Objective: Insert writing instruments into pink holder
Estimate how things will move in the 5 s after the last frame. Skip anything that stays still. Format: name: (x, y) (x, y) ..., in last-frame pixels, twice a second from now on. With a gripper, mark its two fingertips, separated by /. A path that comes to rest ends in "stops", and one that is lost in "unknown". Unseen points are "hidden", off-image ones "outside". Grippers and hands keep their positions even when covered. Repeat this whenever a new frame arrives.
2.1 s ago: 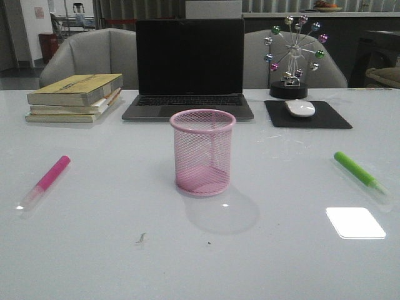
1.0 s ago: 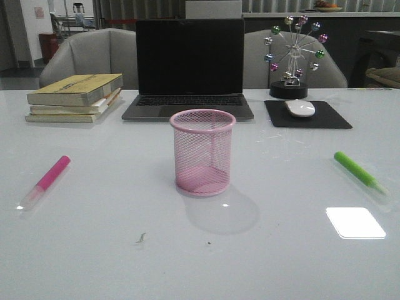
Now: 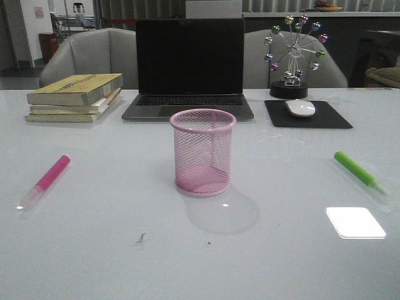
green highlighter pen: (362, 176) (362, 176) (362, 176) (362, 176) (362, 176) (361, 170) (359, 123) (339, 28) (254, 8) (208, 39) (199, 68)
robot's right gripper: outside outside outside (366, 104)/(399, 102) (345, 156)/(374, 154) (348, 176)/(366, 174) (344, 130)/(361, 129) (332, 17)/(350, 16) outside (192, 30)/(208, 29) (186, 67)/(202, 64)

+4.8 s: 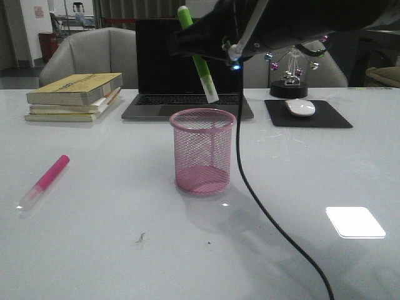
green highlighter pen: (198, 55) (200, 83) (202, 111) (204, 139) stops
pink highlighter pen: (44, 182) (44, 182) (44, 182) (44, 182) (44, 182) (44, 182) (44, 182) (44, 182) (44, 182) (44, 182) (59, 134)
robot's left gripper: outside outside outside outside outside outside outside outside/(25, 59) (30, 141)/(59, 142) (46, 174)/(74, 176) (54, 181)/(67, 182)
robot's right gripper: (187, 49)/(203, 47) (186, 80)/(202, 77) (181, 85)/(202, 81) (224, 36)/(250, 34) (395, 2)/outside outside outside outside outside outside outside

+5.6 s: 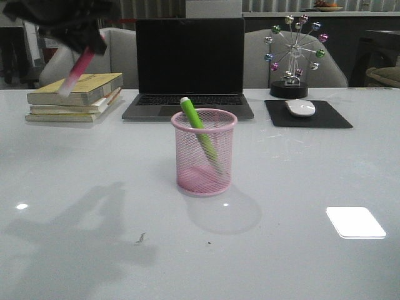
pink highlighter pen: (81, 64) (169, 38) (201, 61) (209, 83) (209, 120) (209, 143) stops
robot's left gripper: (89, 64)/(101, 64) outside (224, 21)/(239, 19) (215, 59)/(228, 58) (208, 56)/(236, 53) outside outside outside outside stops

